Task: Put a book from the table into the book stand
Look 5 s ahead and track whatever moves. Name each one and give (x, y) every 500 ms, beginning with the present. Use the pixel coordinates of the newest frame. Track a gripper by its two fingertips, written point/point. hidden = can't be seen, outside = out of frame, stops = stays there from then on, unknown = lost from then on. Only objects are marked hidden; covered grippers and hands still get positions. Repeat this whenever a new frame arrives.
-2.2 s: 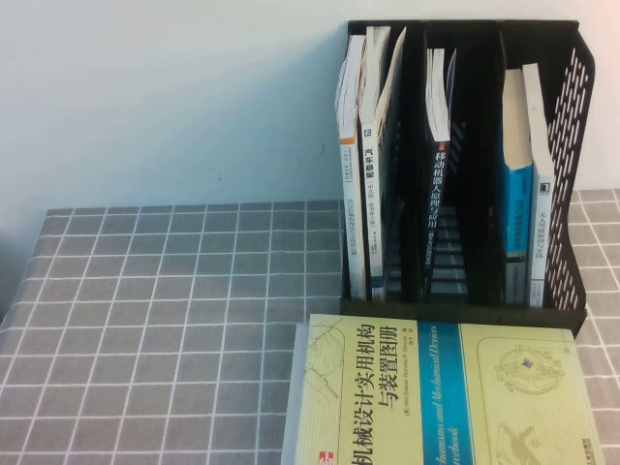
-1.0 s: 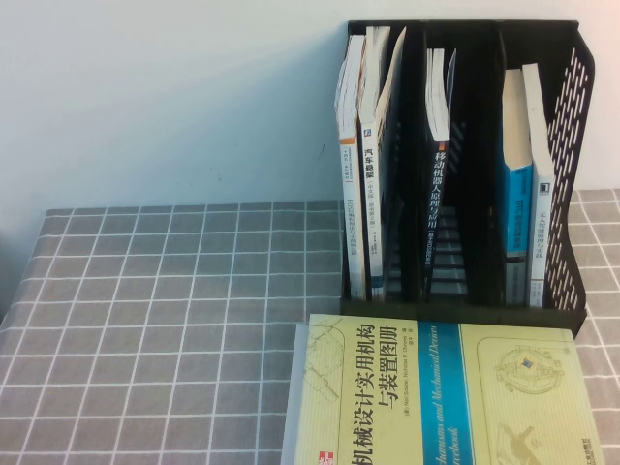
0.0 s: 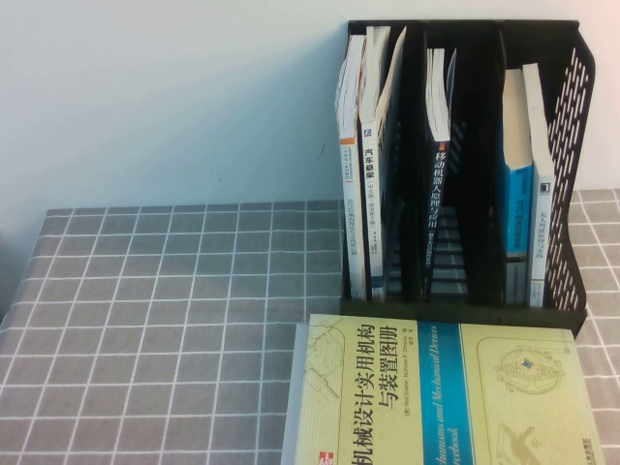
yellow and blue hardcover book: (447, 409) (447, 409) (447, 409) (447, 409) (447, 409) (447, 409) (447, 409) (447, 409) (447, 409) (433, 408) (424, 408)
robot's left gripper: outside outside outside outside (48, 328)/(48, 328) (173, 338)/(173, 338) (189, 318)/(189, 318) (190, 315)/(190, 315) (193, 317)/(193, 317) (194, 318)/(194, 318) (194, 309)/(194, 309)
robot's right gripper: outside outside outside outside outside outside (615, 426)/(615, 426) (574, 409)/(574, 409) (604, 428)/(604, 428) (598, 431)/(598, 431) (557, 409)/(557, 409)

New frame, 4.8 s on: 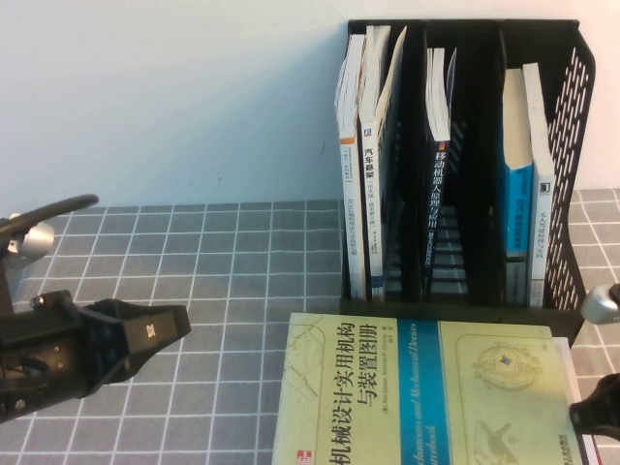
yellow and blue hardcover book: (424, 408) (424, 408) (423, 408) (408, 407) (385, 406) (385, 406) (385, 406) (385, 406) (370, 406) (371, 406) (338, 389)
robot's left gripper: (191, 314)/(191, 314) (202, 299)/(209, 294) (206, 308)/(220, 299) (200, 317)/(224, 304) (205, 330)/(222, 304) (215, 380)/(233, 358) (224, 387)/(239, 362) (263, 397)/(279, 370) (274, 406)/(292, 378) (276, 407)/(286, 392) (246, 369)/(254, 357)
robot's right gripper: (573, 422)/(573, 422) (539, 390)/(539, 390) (590, 391)/(590, 391) (541, 399)/(541, 399) (516, 397)/(516, 397) (516, 397)/(516, 397) (516, 397)/(516, 397) (515, 397)/(515, 397) (499, 391)/(500, 391) (490, 393)/(490, 393) (497, 365)/(497, 365)

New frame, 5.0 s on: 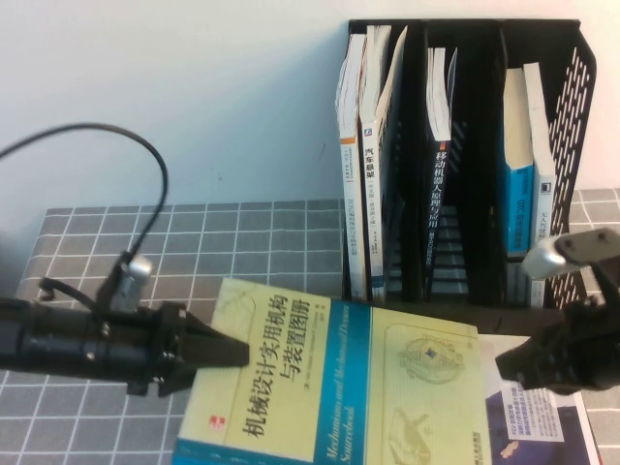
yellow and blue hardcover book: (338, 389) (297, 344) (325, 302) (363, 247) (342, 183) (364, 160) (395, 127) (390, 93) (403, 84) (404, 95) (408, 132)
thin black book: (437, 170) (437, 170) (437, 170) (437, 170) (437, 170) (437, 170) hidden hidden (427, 171) (424, 171) hidden
thick blue and grey book: (516, 184) (516, 184) (516, 184) (516, 184) (516, 184) (527, 184) (535, 184) (525, 184) stops
thin white book: (540, 184) (540, 184) (540, 184) (540, 184) (540, 184) (554, 184) (565, 184) (553, 184) stops
robot's left gripper: (246, 369)/(254, 357) (221, 297)/(229, 287) (270, 247)/(282, 239) (282, 156)/(300, 148) (279, 93)/(297, 81) (333, 56)/(352, 44) outside outside outside outside (396, 32)/(418, 26)
robot's right gripper: (497, 365)/(497, 365) (516, 327)/(516, 327) (530, 300)/(530, 300) (589, 218)/(589, 218) (595, 213)/(595, 213) (596, 211)/(596, 211) (596, 211)/(596, 211) (596, 211)/(596, 211) (595, 212)/(595, 211) (590, 207)/(590, 207) (585, 206)/(585, 206)

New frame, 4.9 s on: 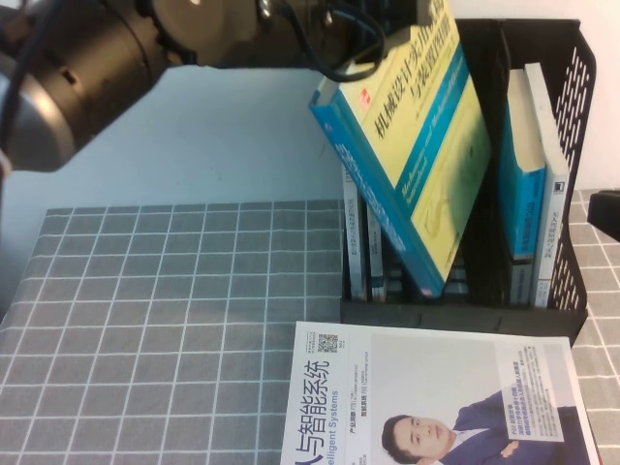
yellow and blue hardcover book: (406, 130) (416, 140) (426, 136) (458, 139) (453, 136) (446, 134) (444, 141) (450, 159) stops
thick blue and grey book: (523, 184) (542, 184) (541, 184) (544, 184) (539, 184) (537, 184) (533, 184) (525, 184) stops
thin white book: (550, 184) (573, 184) (570, 184) (577, 184) (568, 184) (566, 184) (562, 184) (552, 184) stops
robot's left gripper: (392, 19)/(415, 13) (401, 41)/(422, 35) (458, 34)/(481, 34) outside outside outside outside outside (346, 31)/(347, 31) (80, 28)/(80, 28) outside
robot's right gripper: (588, 204)/(588, 203) (566, 228)/(567, 228) (559, 238)/(559, 238) (546, 262)/(546, 262) (548, 261)/(548, 261) (543, 264)/(543, 264) (487, 308)/(487, 308) (399, 317)/(399, 317) (525, 396)/(525, 396) outside outside

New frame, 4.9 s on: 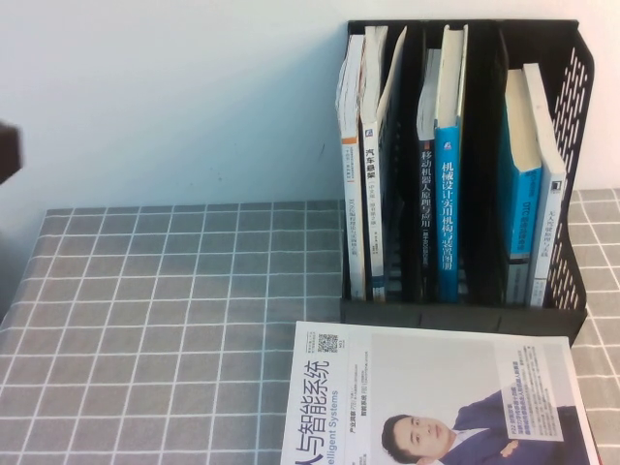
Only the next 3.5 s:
robot's left gripper: (8, 137)/(9, 137) outside outside outside outside stops

